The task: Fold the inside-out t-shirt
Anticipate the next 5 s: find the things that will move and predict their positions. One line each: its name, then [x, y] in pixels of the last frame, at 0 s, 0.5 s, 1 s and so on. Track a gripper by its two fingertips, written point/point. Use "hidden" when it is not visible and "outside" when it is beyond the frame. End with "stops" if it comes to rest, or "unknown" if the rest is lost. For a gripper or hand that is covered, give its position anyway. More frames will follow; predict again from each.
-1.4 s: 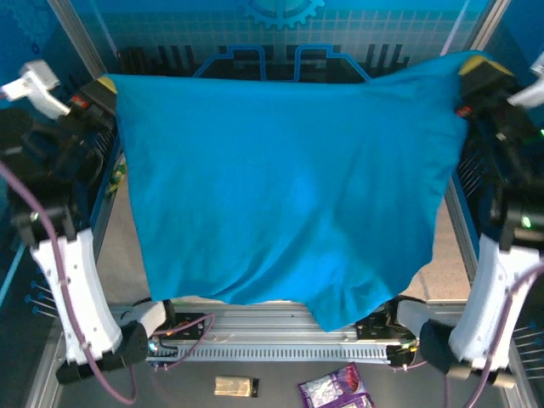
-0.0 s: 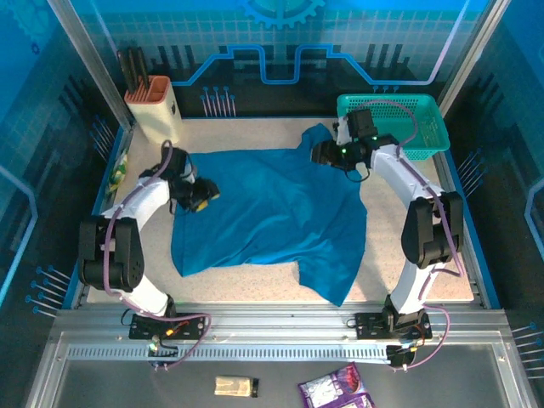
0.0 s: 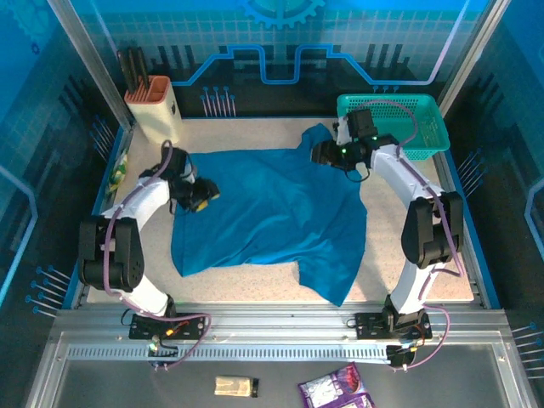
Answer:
blue t-shirt: [276, 210] [276, 210] [276, 210] [276, 209] [275, 204] [275, 203] [275, 203] [275, 203] [275, 202] [275, 200] [273, 197]
robot's left gripper: [207, 203]/[217, 195] [188, 223]/[196, 214] [176, 225]/[184, 216] [175, 226]/[182, 216] [170, 221]/[178, 211] [166, 202]/[174, 193] [180, 197]/[188, 191] [181, 207]/[189, 202] [183, 201]/[183, 201] [174, 182]/[174, 182] [171, 167]/[172, 167]
robot's right gripper: [314, 159]/[328, 163] [302, 152]/[316, 155] [298, 142]/[309, 143] [298, 139]/[298, 139] [290, 130]/[298, 132] [293, 123]/[305, 126] [318, 186]/[330, 188] [336, 220]/[349, 224] [337, 226]/[351, 232] stops

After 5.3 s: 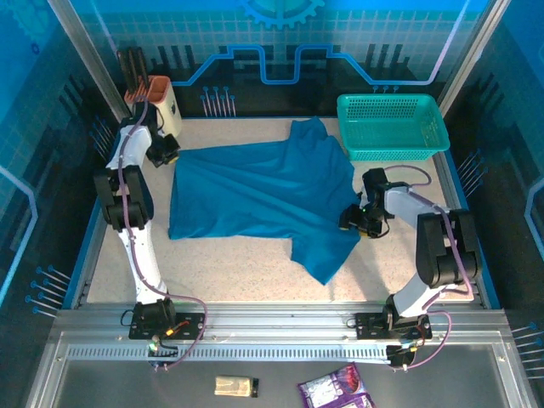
blue t-shirt: [272, 195] [271, 195] [280, 199] [288, 202] stops
robot's left gripper: [174, 159]/[175, 159] [173, 183]/[181, 178] [182, 216]/[191, 210] [195, 237]/[204, 232] [199, 238]/[201, 236] [199, 227]/[200, 226] [200, 227]/[200, 227] [197, 211]/[197, 211] [193, 197]/[193, 197] [186, 206]/[194, 202] [193, 238]/[201, 232]
robot's right gripper: [343, 228]/[359, 234] [313, 239]/[329, 243] [341, 238]/[353, 249] [351, 238]/[363, 249] [352, 238]/[364, 249] [352, 238]/[364, 249] [352, 238]/[364, 249] [353, 238]/[364, 249] [354, 238]/[365, 249] stops

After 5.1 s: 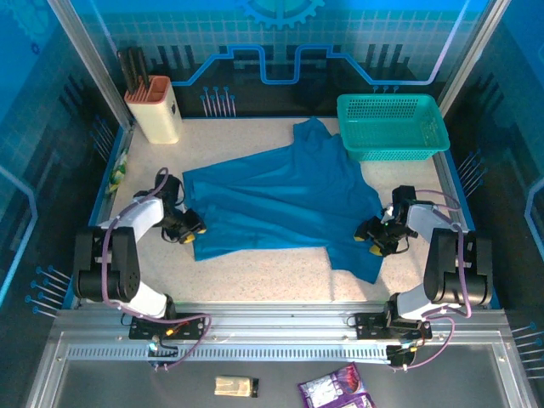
blue t-shirt: [291, 202] [291, 202] [291, 202] [291, 202] [291, 202] [291, 202] [291, 202] [291, 202] [291, 194] [293, 175] [284, 160]
robot's left gripper: [194, 237]/[203, 231] [198, 239]/[208, 232] [202, 235]/[211, 230] [201, 229]/[212, 224] [205, 233]/[216, 229] [206, 240]/[214, 237] [203, 236]/[204, 236] [202, 231]/[203, 231] [201, 225]/[201, 225] [178, 174]/[178, 174] [136, 101]/[136, 101]
robot's right gripper: [357, 239]/[370, 249] [357, 239]/[370, 249] [357, 240]/[370, 250] [358, 240]/[370, 250] [358, 240]/[370, 250] [358, 236]/[371, 246] [370, 234]/[385, 243] [373, 249]/[385, 258] [377, 249]/[377, 249] [405, 170]/[406, 171] [454, 96]/[454, 97]

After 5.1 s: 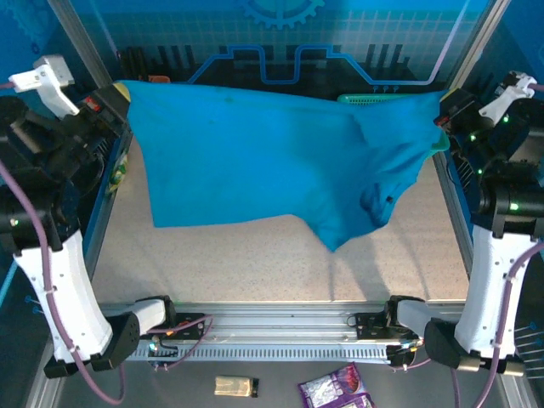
blue t-shirt: [282, 157] [310, 154] [292, 161] [274, 168] [266, 61] [260, 108] [264, 184] [264, 194] [264, 201] stops
robot's left gripper: [123, 87]/[123, 87] [127, 100]/[127, 100] [85, 94]/[86, 94] [141, 85]/[141, 85] [125, 12]/[126, 12] [142, 119]/[142, 119] [167, 225]/[167, 225] [156, 236]/[159, 230] [160, 236]/[166, 224] [178, 234]/[184, 223] [178, 232]/[184, 221]
robot's right gripper: [452, 92]/[453, 92] [510, 89]/[510, 89] [513, 78]/[513, 79] [410, 65]/[411, 65] [404, 1]/[405, 2] [357, 112]/[357, 112] [343, 221]/[344, 222] [352, 240]/[353, 241] [337, 244]/[348, 247] [295, 270]/[314, 267] [285, 293]/[303, 288]

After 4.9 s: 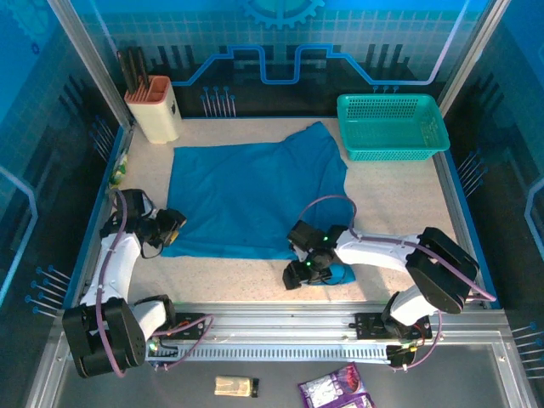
blue t-shirt: [264, 202] [264, 204] [264, 206] [268, 206] [271, 205] [271, 205] [271, 205] [271, 206] [270, 207] [271, 208] [275, 210]
robot's left gripper: [177, 232]/[184, 221] [180, 231]/[187, 221] [183, 233]/[191, 223] [177, 237]/[186, 228] [173, 250]/[182, 241] [174, 248]/[182, 240] [177, 243]/[177, 242] [171, 260]/[171, 260] [163, 271]/[164, 262] [186, 240]/[191, 231] [196, 237]/[201, 228]
robot's right gripper: [291, 286]/[309, 282] [278, 276]/[295, 275] [321, 253]/[344, 261] [342, 238]/[366, 248] [326, 229]/[352, 235] [324, 224]/[349, 230] [325, 225]/[350, 230] [324, 225]/[349, 230] [313, 238]/[336, 241] [289, 262]/[308, 260] [299, 278]/[322, 277]

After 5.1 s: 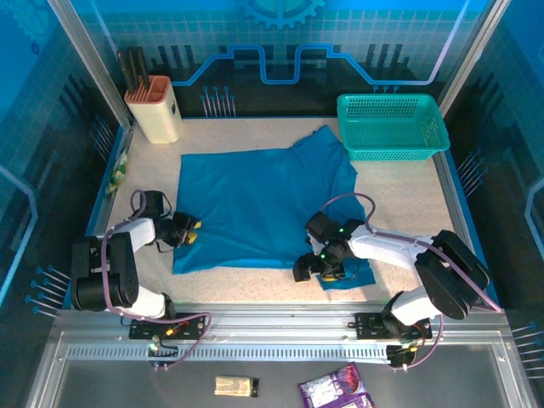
blue t-shirt: [275, 211] [273, 213] [273, 213] [268, 216] stops
robot's left gripper: [195, 235]/[199, 226] [180, 236]/[185, 226] [202, 234]/[209, 226] [189, 241]/[194, 231] [188, 236]/[194, 226] [187, 240]/[194, 231] [185, 240]/[191, 231] [186, 238]/[192, 228] [184, 237]/[190, 227] [182, 236]/[188, 226] [173, 239]/[179, 227]
robot's right gripper: [300, 281]/[323, 280] [298, 267]/[321, 268] [327, 229]/[348, 237] [336, 246]/[357, 257] [337, 229]/[356, 237] [347, 219]/[357, 220] [367, 227]/[368, 227] [363, 227]/[374, 229] [348, 254]/[359, 257] [327, 283]/[338, 282] [297, 299]/[309, 293]

